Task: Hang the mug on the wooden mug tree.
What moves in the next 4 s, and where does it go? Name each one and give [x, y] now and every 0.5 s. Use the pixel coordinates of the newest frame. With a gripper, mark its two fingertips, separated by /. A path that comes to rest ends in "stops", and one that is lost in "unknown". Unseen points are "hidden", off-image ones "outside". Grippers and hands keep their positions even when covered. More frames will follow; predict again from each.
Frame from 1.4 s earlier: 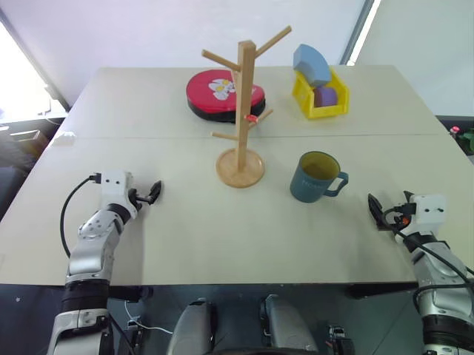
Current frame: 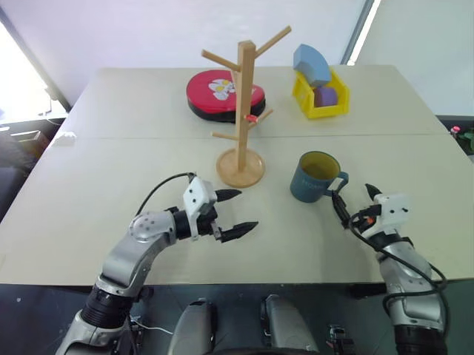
blue mug with yellow interior: [316, 177] [315, 176] [307, 189] [263, 191] [253, 170] [242, 150] [239, 142] [253, 144] [245, 144]
left gripper: [258, 222]/[242, 192] [259, 221]/[242, 191] [253, 218]/[235, 188] [234, 207]/[216, 179] [227, 194]/[209, 167] [220, 181]/[201, 155] [216, 160]/[195, 134] [211, 152]/[189, 128] [176, 164]/[149, 155]
right gripper: [332, 191]/[365, 183] [329, 187]/[350, 180] [324, 184]/[330, 181] [280, 173]/[284, 165] [268, 152]/[272, 144] [256, 130]/[261, 122] [251, 124]/[256, 116] [269, 121]/[285, 99] [308, 164]/[328, 151]

